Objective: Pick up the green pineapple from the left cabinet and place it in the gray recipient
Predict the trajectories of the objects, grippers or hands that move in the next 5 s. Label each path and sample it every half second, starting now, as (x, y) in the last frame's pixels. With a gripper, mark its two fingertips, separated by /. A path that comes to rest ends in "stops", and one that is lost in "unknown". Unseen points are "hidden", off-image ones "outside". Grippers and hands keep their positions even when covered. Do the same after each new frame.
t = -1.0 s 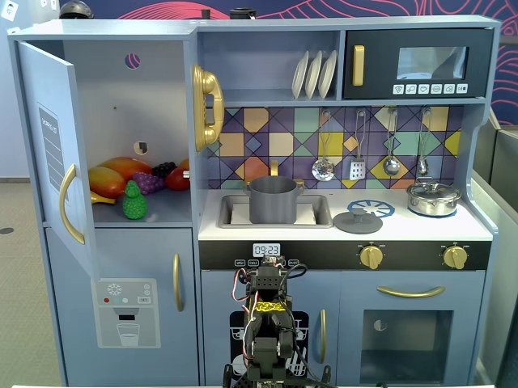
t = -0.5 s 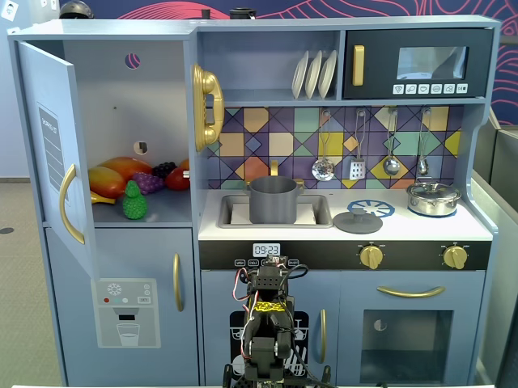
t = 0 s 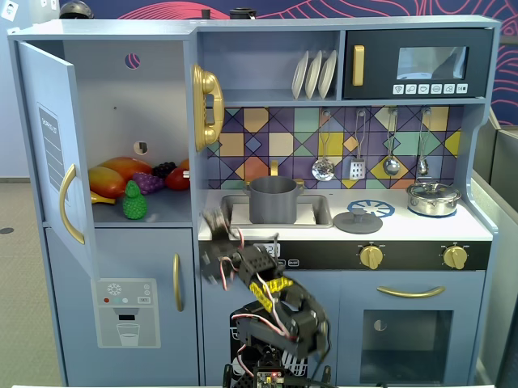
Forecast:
green toy pineapple: (134, 201) (134, 201) (134, 201) (134, 201) (134, 201) (132, 201) (141, 198) (185, 184) (250, 162) (265, 163) hidden
black robot gripper: (202, 260)/(206, 256) (157, 223)/(183, 212) (138, 220)/(172, 208) (126, 217)/(160, 204) (115, 215)/(150, 202) (111, 212)/(141, 200) (126, 207)/(148, 200) (172, 194)/(194, 189) (238, 170)/(260, 170) (254, 168)/(276, 168) (262, 174)/(301, 183)

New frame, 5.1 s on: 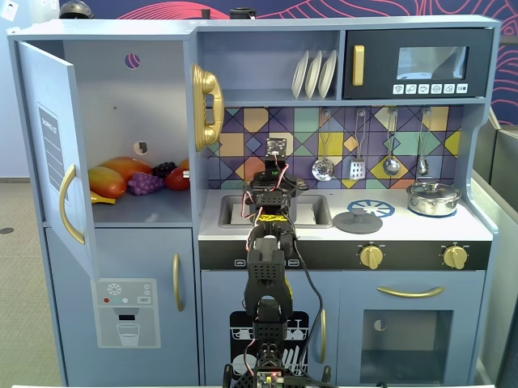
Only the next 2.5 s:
black robot gripper: (264, 175)/(307, 187) (261, 173)/(302, 188) (263, 245)/(273, 245) (265, 282)/(271, 282) (265, 276)/(270, 276) (266, 274)/(271, 274)

